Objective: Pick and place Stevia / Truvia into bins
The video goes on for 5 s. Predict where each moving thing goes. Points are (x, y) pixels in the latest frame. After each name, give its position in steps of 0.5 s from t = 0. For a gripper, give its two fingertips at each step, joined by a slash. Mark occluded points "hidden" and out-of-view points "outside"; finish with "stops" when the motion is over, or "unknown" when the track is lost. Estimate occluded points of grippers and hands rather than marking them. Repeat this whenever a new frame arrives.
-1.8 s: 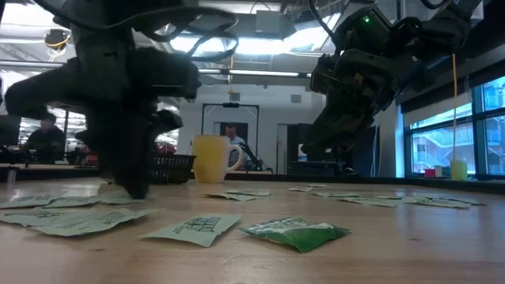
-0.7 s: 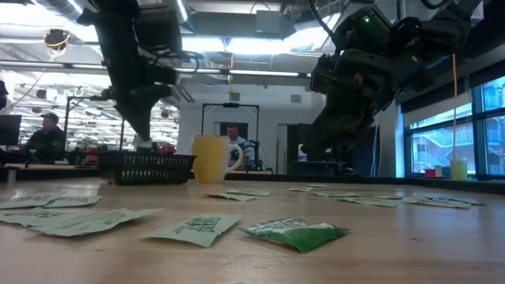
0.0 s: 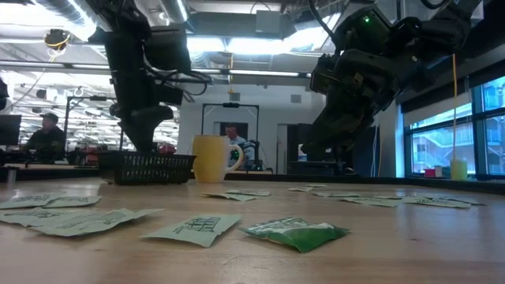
pale green sweetener packet: (73, 201) (73, 201) (73, 201) (74, 201) (87, 186) (110, 160) (124, 150) (135, 149) (143, 149) hidden hidden
pale green sweetener packet: (28, 201) (28, 201) (28, 201) (28, 201) (32, 201) (38, 201) stops
robot's left gripper: (146, 156)/(147, 157) (152, 130)/(151, 128) (132, 115)/(125, 112) (97, 175)/(86, 175) (82, 214)/(73, 216) (88, 191)/(88, 191) (156, 116)/(156, 116) (145, 141)/(145, 141) (140, 146)/(141, 147) (162, 127)/(162, 127) (125, 98)/(116, 94)

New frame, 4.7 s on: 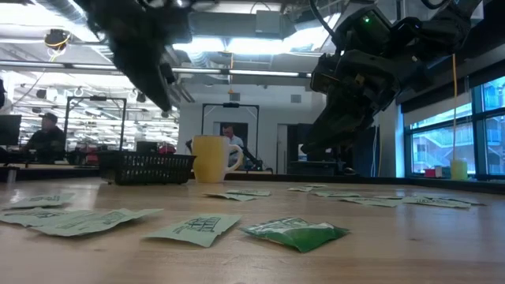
pale green sweetener packet: (40, 200) (40, 200) (40, 199) (50, 190) (102, 151) (157, 123) (159, 137) hidden hidden hidden hidden
robot's left gripper: (166, 110)/(164, 108) (112, 115)/(102, 113) (63, 201)/(48, 203) (45, 214)/(44, 214) (138, 123)/(138, 123) (157, 118)/(157, 118) (154, 145)/(154, 145) (152, 151)/(152, 152) (155, 141)/(157, 142) (176, 139)/(178, 140) (183, 137)/(185, 137)
robot's right gripper: (304, 142)/(302, 150) (304, 142)/(302, 150) (304, 142)/(302, 150) (304, 142)/(302, 150) (304, 142)/(302, 150) (304, 142)/(302, 150) (304, 142)/(302, 150) (304, 142)/(302, 150) (303, 142)/(302, 149) (273, 108)/(276, 117) (311, 137)/(318, 139)

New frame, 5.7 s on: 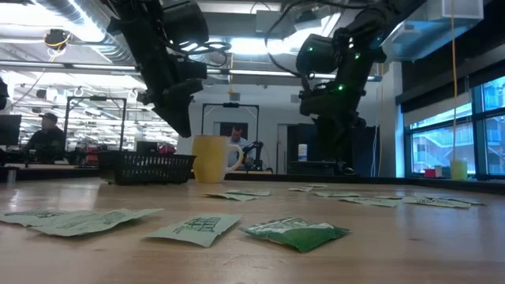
pale green sweetener packet: (316, 185) (316, 185) (316, 185) (316, 185) (316, 185) (314, 184) (295, 150) (279, 98) (273, 10) (267, 14) (259, 21)
robot's left gripper: (185, 136)/(187, 136) (185, 136)/(187, 136) (186, 135)/(188, 136) (185, 135)/(187, 135) (185, 135)/(187, 135) (185, 135)/(187, 135) (192, 132)/(194, 132) (235, 85)/(231, 83) (231, 69)/(224, 68) (232, 71)/(226, 70) (248, 61)/(242, 62)
robot's right gripper: (320, 157)/(326, 157) (315, 186)/(322, 185) (310, 180)/(317, 180) (310, 180)/(317, 180) (311, 189)/(317, 188) (314, 189)/(315, 189) (300, 157)/(300, 157) (287, 92)/(286, 93) outside outside/(279, 1) (268, 15)/(267, 16)

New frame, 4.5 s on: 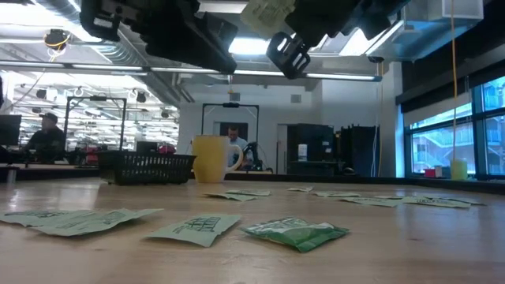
pale green sweetener packet: (267, 14) (259, 21) (257, 25) (256, 32) (256, 33) (221, 98) (170, 121) (164, 141) hidden hidden hidden
robot's left gripper: (232, 71)/(226, 70) (248, 61)/(242, 62) (255, 51)/(249, 53) (252, 45)/(245, 47) (249, 49)/(249, 49) (214, 103)/(214, 103) (162, 121)/(162, 121) (154, 146)/(154, 147) (154, 148)/(154, 151) (160, 140)/(160, 144) (173, 133)/(174, 136)
robot's right gripper: outside/(279, 1) (268, 15)/(267, 16) (268, 15)/(267, 16) (264, 24)/(263, 26) (264, 24)/(263, 27) (303, 85)/(297, 102) (302, 92)/(296, 108) (303, 93)/(297, 108) (320, 92)/(314, 110) (449, 127)/(445, 140) outside

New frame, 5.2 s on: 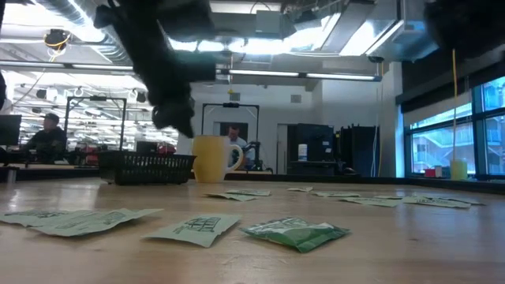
robot's left gripper: (191, 133)/(191, 135) (252, 93)/(250, 92) (253, 81)/(250, 80) (253, 81)/(251, 79) (253, 81)/(251, 79) (253, 81)/(251, 80) (253, 81)/(251, 80) (253, 81)/(251, 79) (268, 55)/(266, 53) outside outside

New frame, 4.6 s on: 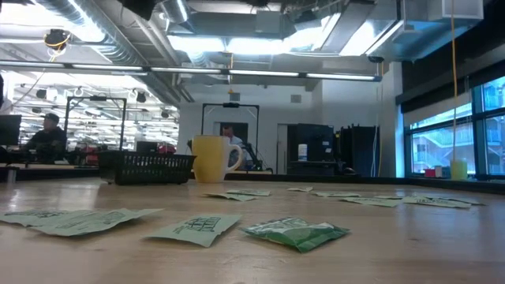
pale green sweetener packet: hidden hidden hidden hidden hidden (214, 130) (171, 139) (163, 146) hidden hidden hidden
robot's left gripper: outside outside outside outside (288, 45)/(288, 45) (211, 120)/(211, 120) (166, 137)/(166, 137) (162, 143)/(161, 146) (162, 134)/(162, 137) (162, 130)/(162, 132) (165, 130)/(164, 131)
robot's right gripper: outside outside outside outside outside/(335, 13) (417, 73)/(402, 91) (418, 83)/(403, 98) (491, 96)/(465, 112) outside outside outside

